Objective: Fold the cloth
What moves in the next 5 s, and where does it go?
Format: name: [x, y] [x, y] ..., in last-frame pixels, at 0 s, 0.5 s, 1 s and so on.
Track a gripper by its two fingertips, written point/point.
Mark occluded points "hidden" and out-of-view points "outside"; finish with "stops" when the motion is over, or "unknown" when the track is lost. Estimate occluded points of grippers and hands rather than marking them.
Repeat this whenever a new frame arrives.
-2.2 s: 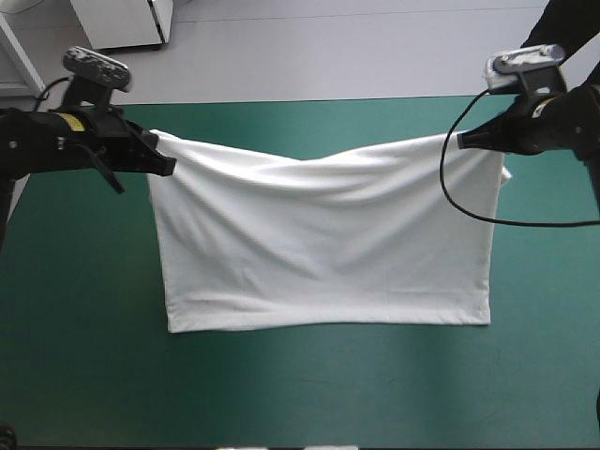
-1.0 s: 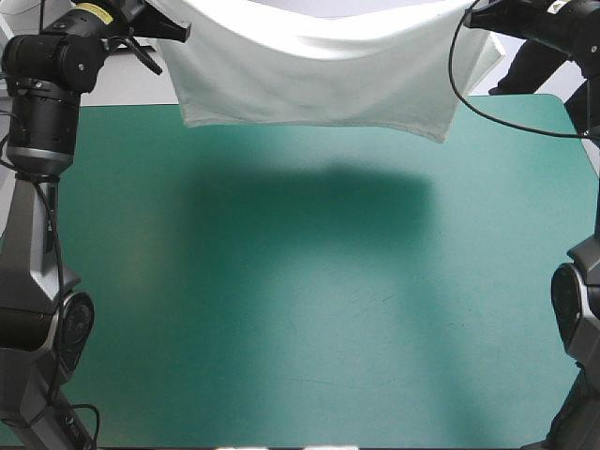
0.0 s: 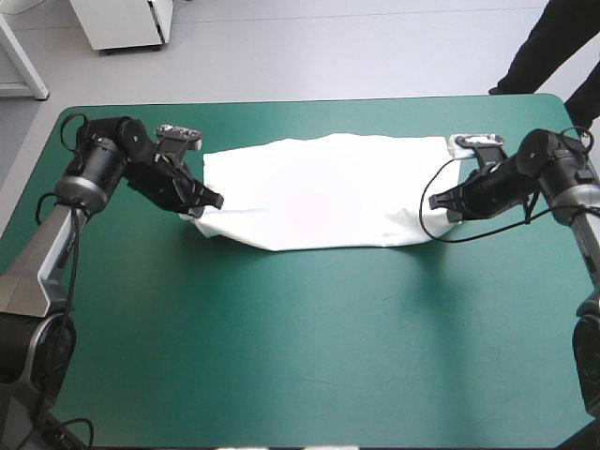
white cloth: [328, 191] [328, 221] [327, 240] [328, 242] [328, 242] [328, 242] [328, 242] [328, 242] [327, 242] stops
left gripper: [190, 215]/[194, 210] [183, 288]/[187, 283] [177, 317]/[181, 313] [182, 309]/[187, 300] [184, 225]/[187, 211] [185, 188]/[189, 171] [186, 191]/[189, 174] [186, 193]/[189, 176] [186, 194]/[189, 177] [186, 195]/[190, 178] [180, 199]/[186, 182]
right gripper: [451, 218]/[454, 214] [472, 285]/[476, 281] [475, 308]/[479, 304] [484, 307]/[492, 297] [482, 251]/[490, 239] [474, 235]/[483, 222] [466, 245]/[477, 232] [460, 243]/[470, 232] [454, 236]/[459, 230] [435, 242]/[439, 238] [429, 235]/[439, 228]

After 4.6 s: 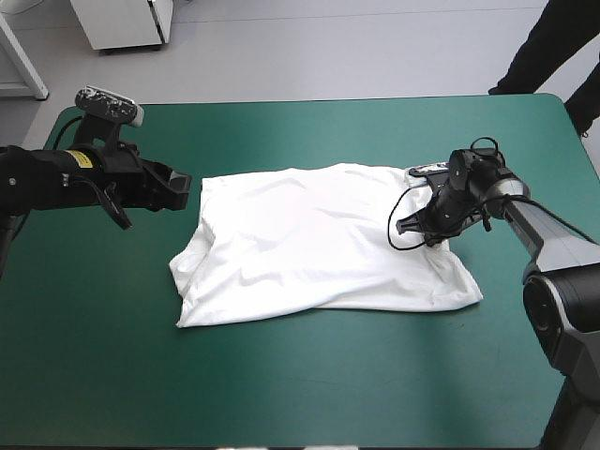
left gripper: [187, 195]/[190, 178] [178, 200]/[185, 184] [156, 280]/[164, 261] [175, 322]/[186, 304] [191, 316]/[204, 300] [192, 320]/[204, 306] [191, 318]/[197, 311] [190, 317]/[195, 312] [190, 317]/[195, 312] [190, 311]/[193, 306] [190, 303]/[191, 297]
right gripper: [429, 245]/[433, 241] [429, 232]/[440, 224] [490, 253]/[493, 235] [506, 325]/[505, 307] [503, 325]/[502, 307] [501, 322]/[499, 304] [487, 311]/[490, 295] [467, 303]/[475, 287] [459, 302]/[468, 291] [467, 300]/[474, 292] [480, 297]/[484, 291]

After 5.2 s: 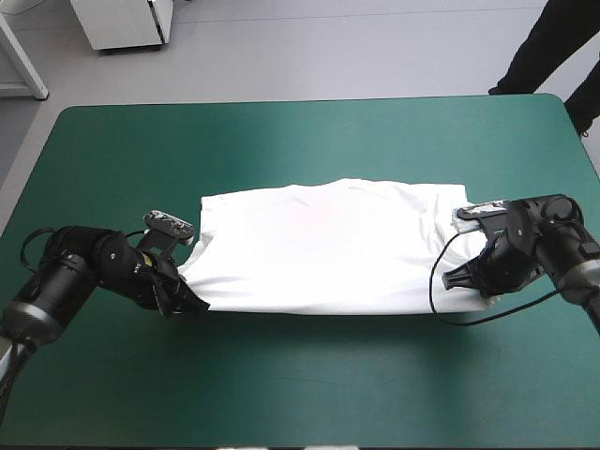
white cloth: [335, 248] [332, 246] [331, 234] stops
left gripper: [189, 300]/[190, 293] [182, 276]/[182, 269] [202, 223]/[204, 218] [201, 223]/[209, 216] [205, 216]/[217, 207] [264, 212]/[267, 207] [310, 227]/[314, 223] [319, 247]/[324, 243] [326, 248]/[330, 244] stops
right gripper: [484, 295]/[487, 291] [483, 262]/[486, 257] [453, 201]/[456, 197] [460, 193]/[466, 186] [480, 193]/[489, 181] [526, 255]/[527, 236] [523, 251]/[525, 233] [495, 209]/[500, 192] [483, 209]/[489, 189] [470, 224]/[475, 201] [457, 230]/[463, 211]

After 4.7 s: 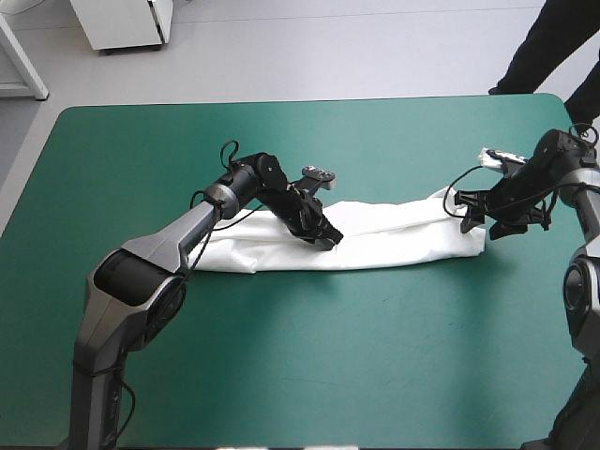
white cloth: [333, 235] [329, 235] [326, 235] [324, 229] [324, 219] [324, 216] [313, 215] [292, 215] [274, 223] [265, 232] [263, 233]
left gripper: [327, 248]/[332, 245] [327, 248]/[332, 245] [327, 248]/[332, 245] [327, 248]/[332, 245] [327, 248]/[332, 245] [321, 247]/[326, 244] [286, 219]/[290, 214] [231, 172]/[234, 163] [197, 160]/[201, 151] [188, 166]/[192, 157] [187, 165]/[190, 156]
right gripper: [463, 232]/[469, 208] [454, 229]/[459, 212] [445, 227]/[449, 217] [437, 208]/[440, 201] [435, 175]/[438, 170] [435, 168]/[438, 163] [403, 166]/[405, 160] [346, 163]/[349, 157] [281, 185]/[284, 179] [239, 220]/[242, 214] [233, 218]/[235, 206]

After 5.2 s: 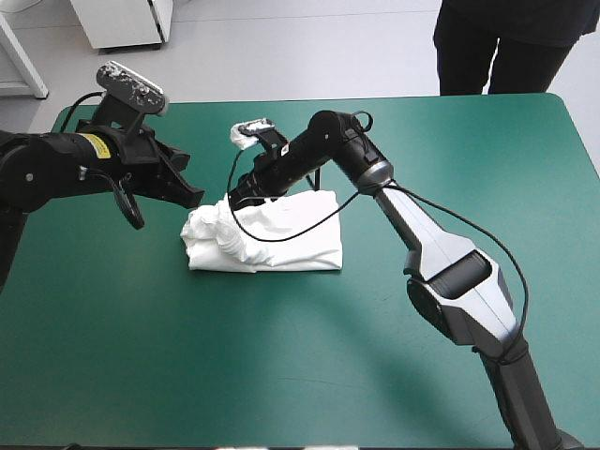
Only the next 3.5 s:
white cloth: [263, 233] [263, 233] [263, 233] [263, 233] [263, 233] [284, 233] [421, 225] [492, 235]
left gripper: [186, 165]/[189, 156] [181, 170]/[186, 157] [200, 168]/[184, 153] [222, 173]/[193, 152] stops
right gripper: [233, 208]/[236, 193] [329, 191]/[325, 174] [368, 218]/[364, 197] [337, 234]/[337, 212] [319, 228]/[322, 220] [343, 228]/[345, 222] [484, 227]/[487, 222] [558, 241]/[561, 236]

